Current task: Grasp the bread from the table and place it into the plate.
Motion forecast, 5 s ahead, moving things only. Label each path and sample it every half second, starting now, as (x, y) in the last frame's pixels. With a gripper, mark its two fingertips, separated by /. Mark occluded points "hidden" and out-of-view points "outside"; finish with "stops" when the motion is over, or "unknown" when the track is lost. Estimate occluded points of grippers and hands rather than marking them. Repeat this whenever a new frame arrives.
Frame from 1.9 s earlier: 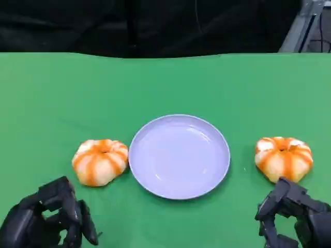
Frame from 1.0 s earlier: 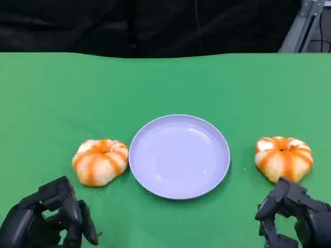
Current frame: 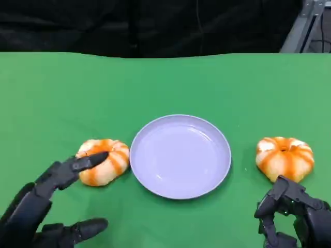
orange-striped bread roll: (100, 162) (100, 162) (100, 162) (100, 162) (100, 162) (100, 162) (100, 162) (100, 162) (100, 162) (100, 158) (97, 155)
left gripper: (107, 223)/(108, 154) (100, 199)/(117, 138) (99, 193)/(117, 136) (100, 190)/(116, 144) (100, 187)/(116, 148) (102, 185)/(117, 147) (102, 187)/(118, 148) (102, 188)/(118, 148) (102, 187)/(118, 148) (101, 175)/(114, 150) (96, 169)/(108, 151)

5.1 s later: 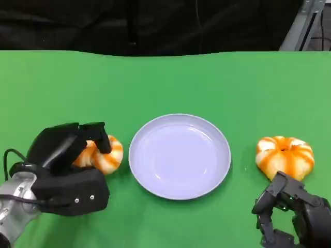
orange-striped bread roll: (96, 154) (123, 136) (161, 136) (172, 146) (182, 155) (185, 159) stops
left gripper: (95, 168)/(107, 151) (122, 155)/(132, 136) (159, 154)/(171, 136) (168, 161)/(185, 140) (178, 167)/(199, 145) (184, 166)/(204, 129) (188, 167)/(203, 124) (153, 175)/(169, 148) (112, 202)/(121, 192) (85, 220)/(90, 216) (67, 233)/(68, 228)

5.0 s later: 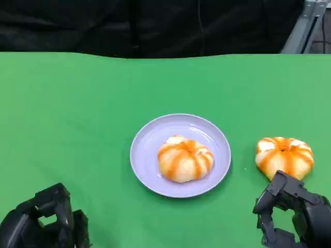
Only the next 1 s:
left gripper: (67, 233)/(68, 228) (69, 233)/(71, 227) (70, 229)/(72, 223)

